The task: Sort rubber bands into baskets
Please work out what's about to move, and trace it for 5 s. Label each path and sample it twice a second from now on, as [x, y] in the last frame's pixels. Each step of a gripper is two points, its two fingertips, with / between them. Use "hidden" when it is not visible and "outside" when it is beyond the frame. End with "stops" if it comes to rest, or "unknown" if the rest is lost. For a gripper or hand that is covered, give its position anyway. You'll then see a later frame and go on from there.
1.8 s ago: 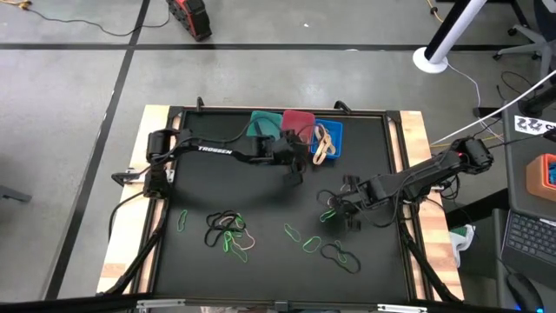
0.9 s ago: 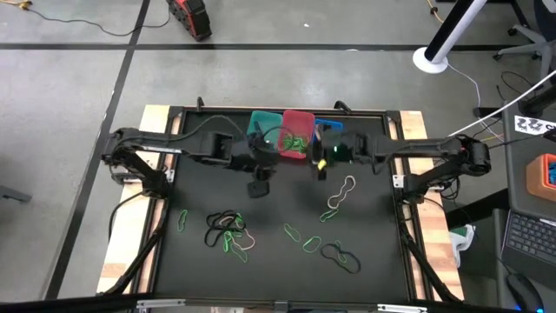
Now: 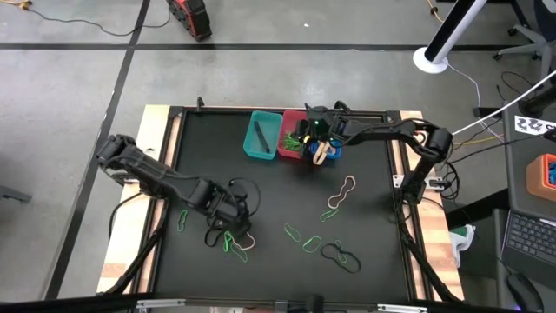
black rubber band: [220, 229] [220, 229] [220, 229] [220, 229] [221, 228] [227, 222] [246, 197] [256, 155] [259, 147] [263, 140] [263, 138]
left gripper: [235, 219]/[228, 229] [228, 223]/[222, 232] [225, 224]/[220, 230] [223, 226]/[222, 229] [225, 225]/[224, 228] [233, 219]/[231, 221] [249, 190]/[248, 193] [259, 150]/[259, 152] [262, 143]/[262, 145] [264, 135]/[265, 138] [265, 133]/[266, 138]
right gripper: [294, 133]/[295, 137] [293, 130]/[295, 141] [293, 130]/[295, 141] [293, 130]/[295, 141] [293, 130]/[295, 141] [291, 133]/[293, 143] [285, 145]/[288, 155] [286, 160]/[288, 170] [306, 172]/[309, 183] [326, 184]/[330, 195] [332, 189]/[336, 197]

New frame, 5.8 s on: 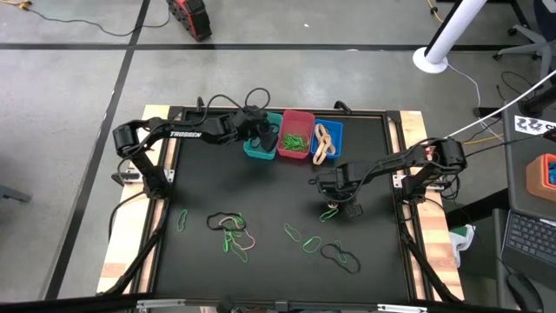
beige rubber band: [341, 192] hidden hidden hidden [325, 128] [324, 128] [325, 134] stops
left gripper: [264, 131]/[266, 140] [267, 130]/[268, 141] [275, 135]/[275, 145] [282, 154]/[281, 164] [288, 173]/[286, 183] [278, 196]/[275, 206] [257, 216]/[252, 225] [244, 224]/[239, 231] [240, 225]/[236, 231] [240, 227]/[237, 230] [249, 218]/[247, 221]
right gripper: [337, 193]/[338, 196] [333, 185]/[334, 188] [318, 160]/[318, 163] [322, 138]/[322, 140] [326, 119]/[325, 122] [328, 117]/[325, 124] stops

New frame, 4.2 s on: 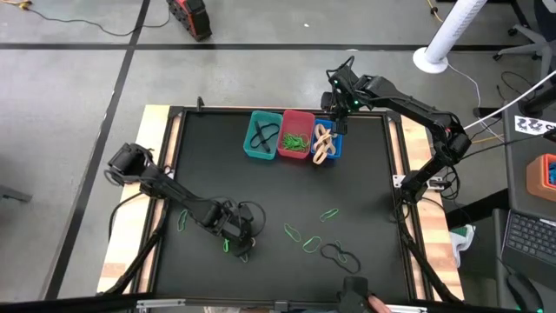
black rubber band: hidden hidden hidden [261, 203] hidden hidden hidden [266, 133] stops
beige rubber band: [238, 233] hidden hidden [251, 231] stops
left gripper: [238, 226]/[235, 230] [241, 227]/[239, 230] [257, 207]/[255, 210] [270, 176]/[270, 179] [275, 141]/[275, 144] [274, 134]/[274, 137] [271, 134]/[272, 137] [268, 135]/[269, 137] stops
right gripper: [328, 116]/[324, 126] [329, 116]/[325, 126] [325, 119]/[321, 128] [320, 129]/[318, 139] [317, 151]/[316, 161] [319, 170]/[320, 180] [321, 189]/[324, 198] [324, 208]/[328, 216] [328, 211]/[331, 219] stops

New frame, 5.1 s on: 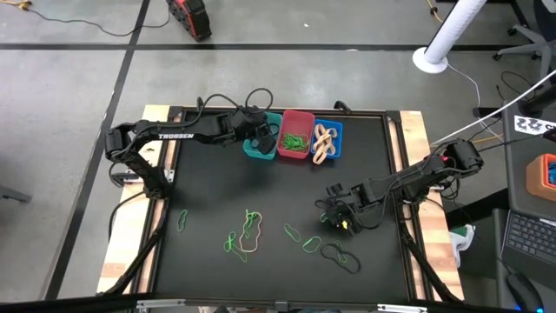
green rubber band: [328, 215] [323, 212] [318, 208] [306, 187] [297, 157] [295, 139] stops
left gripper: [267, 131]/[268, 141] [270, 133]/[271, 143] [275, 139]/[275, 150] [277, 155]/[276, 166] [277, 172]/[274, 183] [266, 196]/[261, 206] [251, 219]/[245, 228] [240, 233]/[232, 241] [235, 237]/[228, 244] stops
right gripper: [331, 214]/[332, 217] [325, 211]/[326, 214] [318, 205]/[319, 208] [308, 184]/[309, 186] [302, 153]/[302, 156] [302, 133]/[302, 135] [303, 127]/[303, 134] stops

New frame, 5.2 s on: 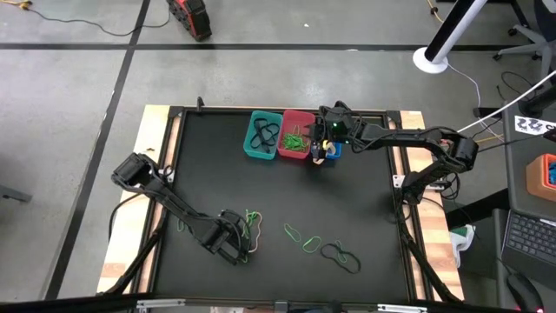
green rubber band: hidden [252, 218] [277, 172] [296, 140] stops
left gripper: [231, 241]/[229, 243] [250, 220]/[248, 222] [275, 172]/[274, 174] [291, 137]/[291, 140] [293, 138]/[293, 140] stops
right gripper: [305, 126]/[304, 136] [305, 126]/[304, 136] [308, 129]/[307, 139] [319, 147]/[318, 158] [332, 182]/[334, 192] [343, 210]/[348, 220] [344, 225]/[349, 234] [341, 236]/[347, 244] [338, 247]/[345, 255] [338, 250]/[342, 255] [338, 252]/[340, 254]

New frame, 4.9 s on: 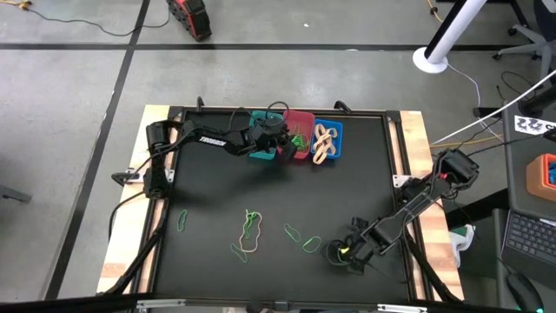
black rubber band: [341, 258] [336, 252] [319, 229] [294, 192] [281, 167] [268, 142] [263, 140] stops
green rubber band: [341, 253] [340, 250] [329, 232] [312, 207] stops
left gripper: [292, 137]/[292, 143] [292, 135]/[292, 146] [286, 136]/[286, 147] [269, 143]/[269, 154] [259, 156]/[257, 167] [248, 169]/[246, 180] [231, 182]/[227, 192] [207, 202]/[201, 211] [191, 210]/[183, 217] [186, 213]/[179, 219] [185, 215]/[179, 220]
right gripper: [339, 252]/[341, 255] [334, 246]/[336, 249] [317, 221]/[319, 223] [295, 182]/[296, 185] [282, 158]/[283, 161] [270, 134]/[271, 136] [267, 131]/[268, 137] stops

